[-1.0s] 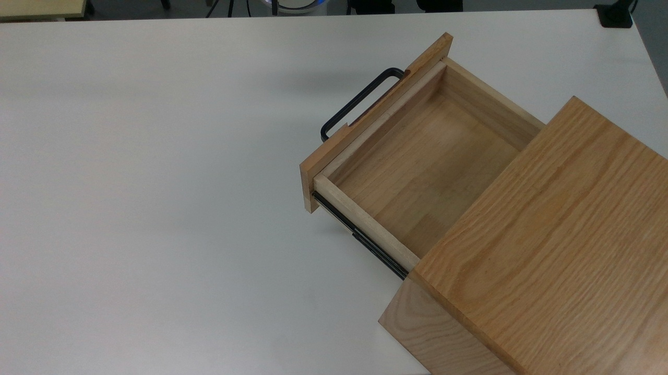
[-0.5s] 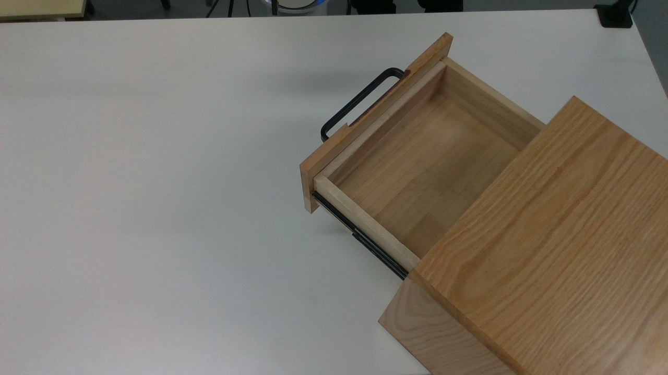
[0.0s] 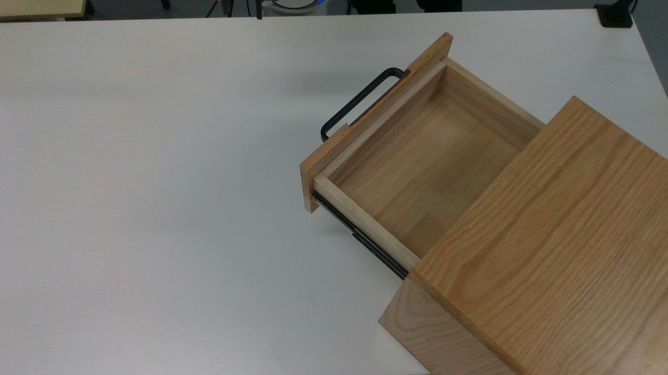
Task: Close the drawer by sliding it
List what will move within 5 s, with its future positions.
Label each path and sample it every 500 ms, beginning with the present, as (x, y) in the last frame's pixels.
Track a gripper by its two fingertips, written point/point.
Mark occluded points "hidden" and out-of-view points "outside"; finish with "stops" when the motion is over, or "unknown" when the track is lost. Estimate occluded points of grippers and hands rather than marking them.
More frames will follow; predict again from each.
wooden drawer with black handle: (428, 167) (428, 167) (428, 167) (434, 171) (473, 201) (517, 235) (532, 247) (537, 253) stops
gripper: (231, 14)/(263, 18) (249, 20)/(251, 20) (287, 72)/(289, 71) (343, 118)/(345, 118) (384, 152)/(386, 151) (432, 183)/(434, 182) (445, 191)/(446, 191) (449, 196)/(450, 196) (408, 198)/(409, 198) (298, 123)/(298, 123) (236, 16)/(239, 17)

